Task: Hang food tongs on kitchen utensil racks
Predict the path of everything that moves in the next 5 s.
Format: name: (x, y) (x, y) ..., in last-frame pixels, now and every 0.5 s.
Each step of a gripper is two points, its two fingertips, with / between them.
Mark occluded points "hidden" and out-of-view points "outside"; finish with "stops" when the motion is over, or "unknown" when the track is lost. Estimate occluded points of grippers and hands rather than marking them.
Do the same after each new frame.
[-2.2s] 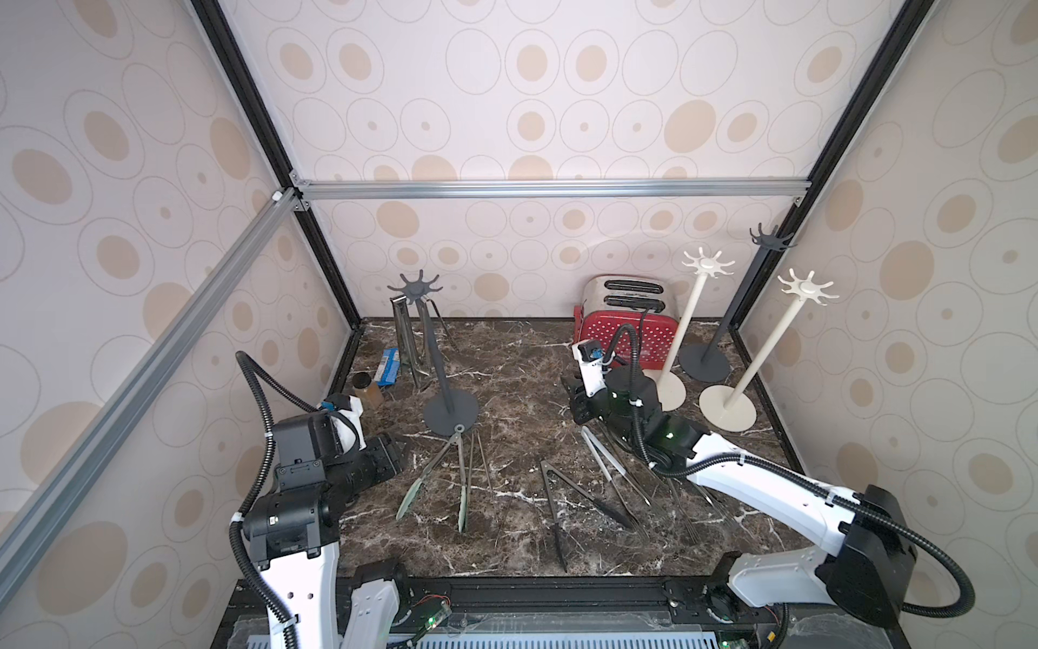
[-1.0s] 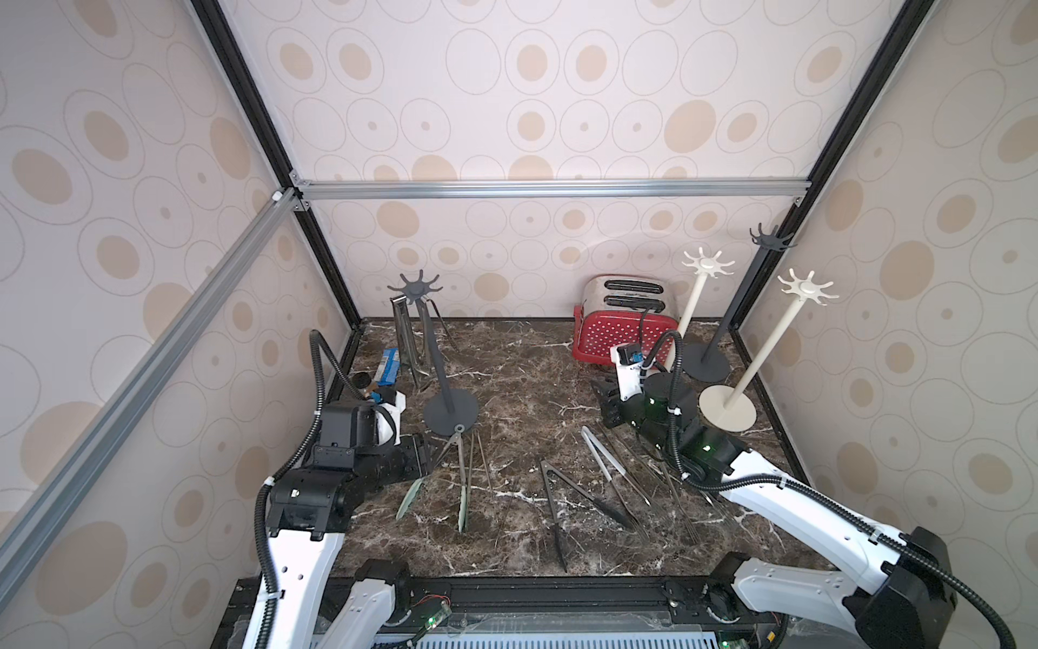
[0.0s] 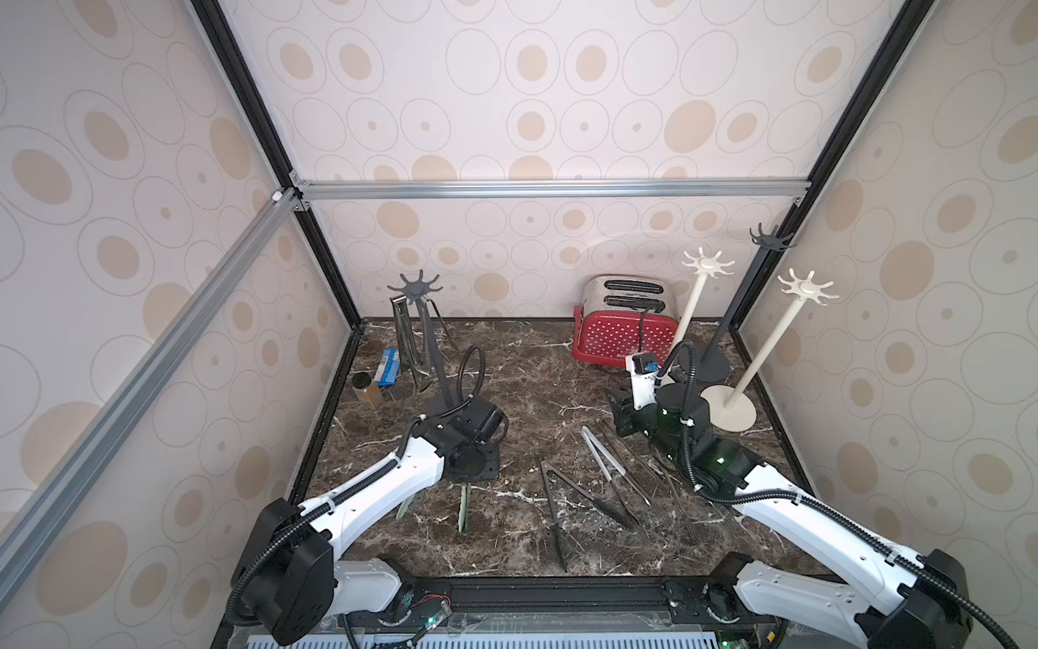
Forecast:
slim steel tongs: hidden hidden hidden hidden (513, 446) (485, 419) (426, 386) (397, 373) (417, 367) stops
robot's left gripper: (477, 472)/(497, 469) (487, 470)/(504, 466) (491, 476)/(501, 473) (495, 474)/(496, 473) (514, 460)/(516, 460) (499, 422)/(501, 422) (441, 385)/(443, 385) (400, 376)/(402, 375) (422, 362)/(424, 362) (411, 363)/(413, 363) (418, 357)/(420, 356)

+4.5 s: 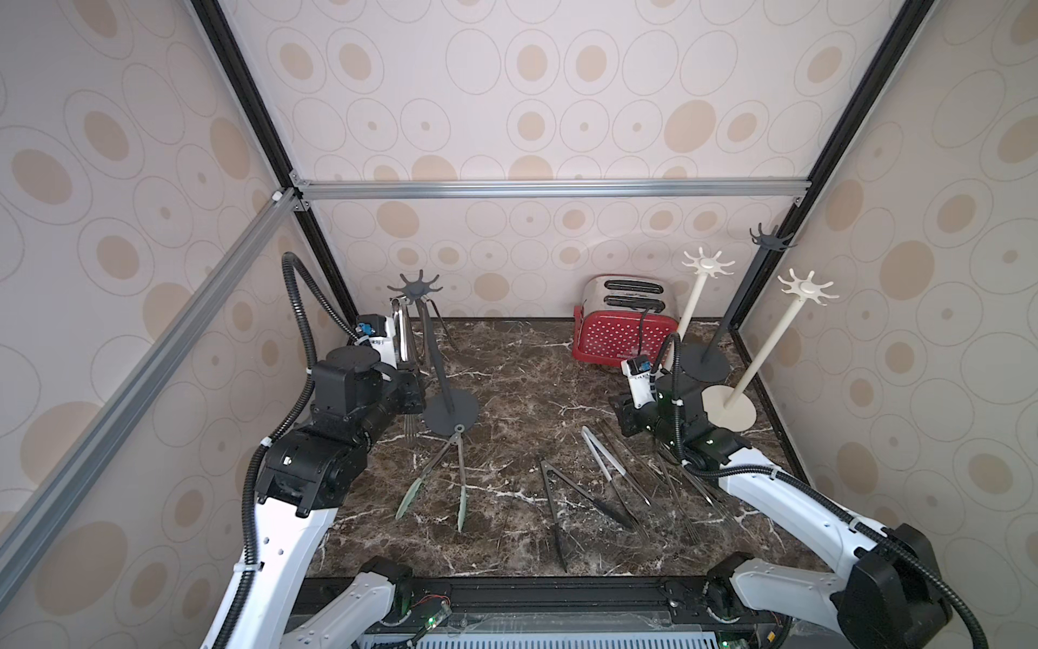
slim steel tongs: (407, 368) (411, 364) (413, 359) (416, 357) (419, 357) stops
robot's left gripper: (413, 364)/(415, 364) (417, 358)/(419, 357) (417, 350)/(419, 350) (420, 350)/(422, 349) (422, 356)/(424, 356) (424, 357)/(426, 357) (427, 356)/(429, 356) (430, 356)/(432, 356) stops

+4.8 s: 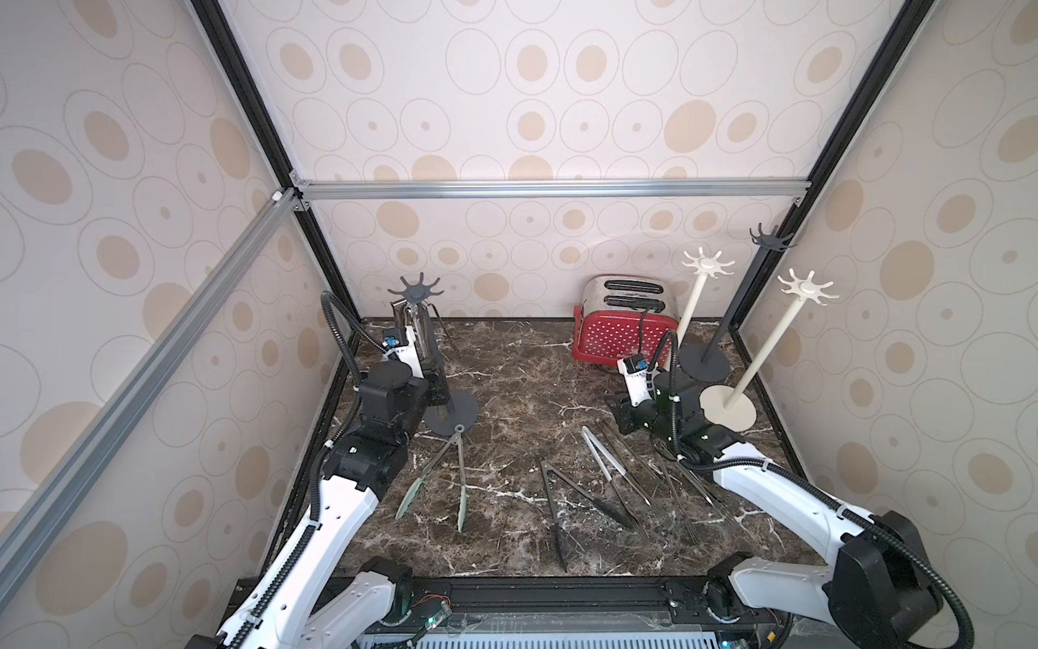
robot's left gripper: (436, 361)/(437, 360) (438, 359)/(440, 359) (439, 358)/(441, 358) (439, 359)/(441, 358) (441, 363)/(444, 363) (443, 388)/(448, 387) (435, 393)/(454, 390) (432, 412)/(457, 409) (433, 416)/(460, 417) stops
robot's right gripper: (606, 397)/(615, 393) (606, 397)/(615, 393) (606, 397)/(616, 393) (607, 397)/(616, 393) (607, 397)/(616, 393) (607, 396)/(616, 393) (606, 397)/(616, 393) (608, 399)/(620, 395) (640, 379)/(665, 378) (667, 355)/(700, 357) (669, 329)/(702, 331)

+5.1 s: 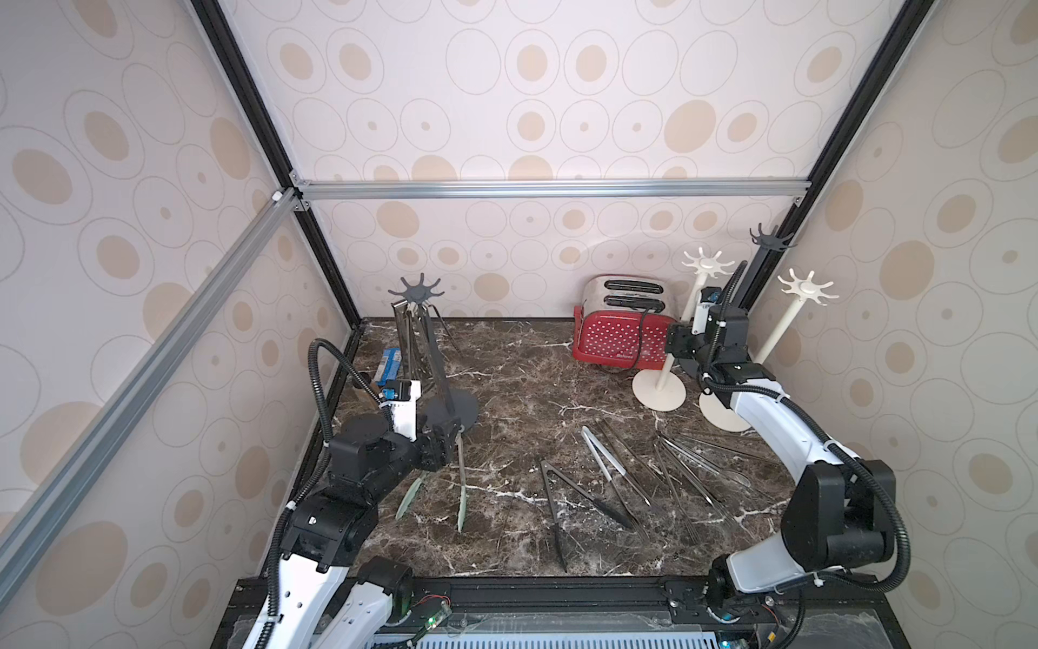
cream utensil rack: (680, 333) (681, 331) (683, 329) (676, 335) (637, 332) (572, 333) (530, 336) (527, 332) (523, 328) stops
robot's right gripper: (670, 327)/(703, 329) (670, 318)/(695, 319) (680, 315)/(687, 315) (675, 319)/(682, 318) (641, 320)/(648, 319) (559, 319)/(566, 316) (523, 325)/(529, 322) (515, 318)/(521, 315) (514, 318)/(520, 315) (513, 316)/(519, 313) (508, 313)/(525, 305)

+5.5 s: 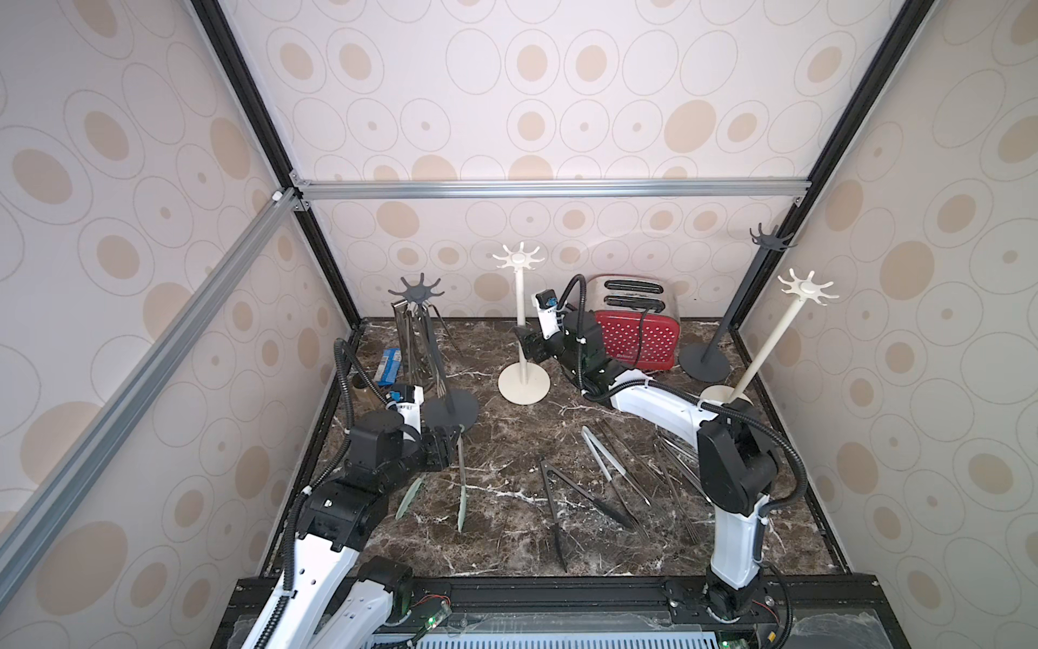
robot's left gripper: (434, 430)/(459, 427) (443, 457)/(464, 451) (455, 477)/(477, 471) (458, 477)/(477, 471) (454, 482)/(471, 476) (452, 487)/(469, 480) (457, 494)/(472, 488) (465, 486)/(475, 482) (465, 485)/(470, 483) (464, 485)/(467, 484) (454, 501)/(457, 500)
robot's right gripper: (515, 328)/(540, 315) (548, 343)/(576, 331) (578, 369)/(608, 359) (597, 385)/(627, 376) (597, 385)/(628, 376) (598, 386)/(629, 377) (604, 390)/(634, 381) (610, 394)/(641, 385) stops

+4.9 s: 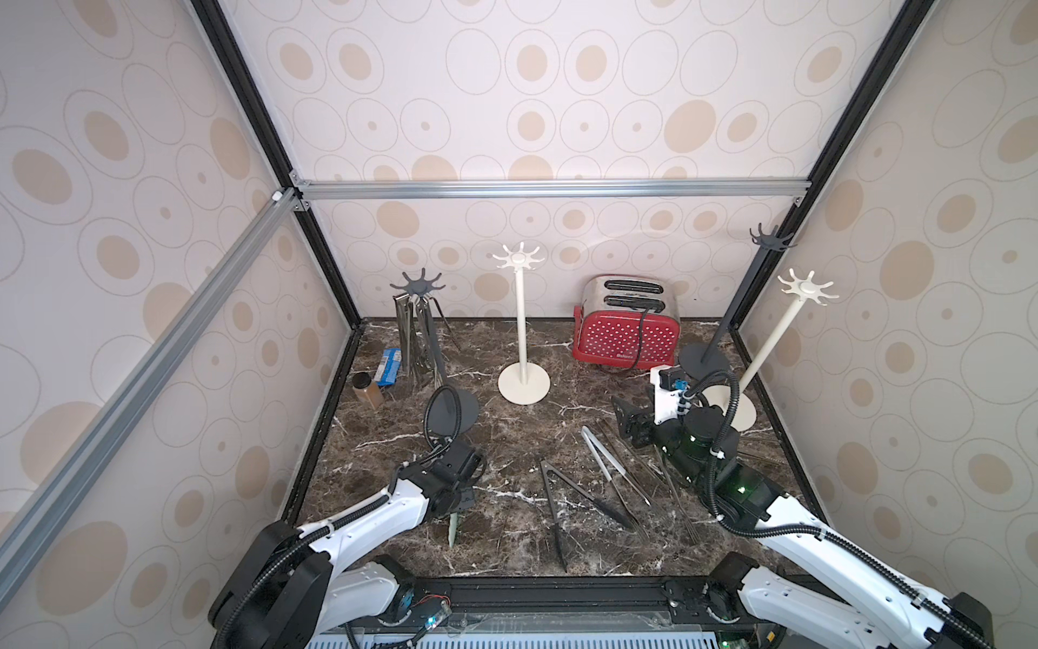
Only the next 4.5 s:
green-tipped tongs: (439, 492) (438, 506) (451, 485) (493, 451) (500, 394) (502, 356) (499, 343) (490, 339) (479, 340) (490, 337)
robot's left gripper: (456, 497)/(459, 496) (455, 511)/(457, 510) (477, 490)/(480, 490) (518, 460)/(521, 461) (532, 404)/(535, 405) (533, 365)/(536, 365) (535, 349)/(538, 349) (522, 350)/(525, 350) (515, 351)/(518, 350) (524, 352)/(527, 351)
robot's right gripper: (614, 397)/(645, 388) (616, 398)/(646, 390) (619, 398)/(649, 390) (627, 393)/(659, 387) (650, 390)/(684, 387) (656, 396)/(689, 391) (650, 398)/(682, 391) stops

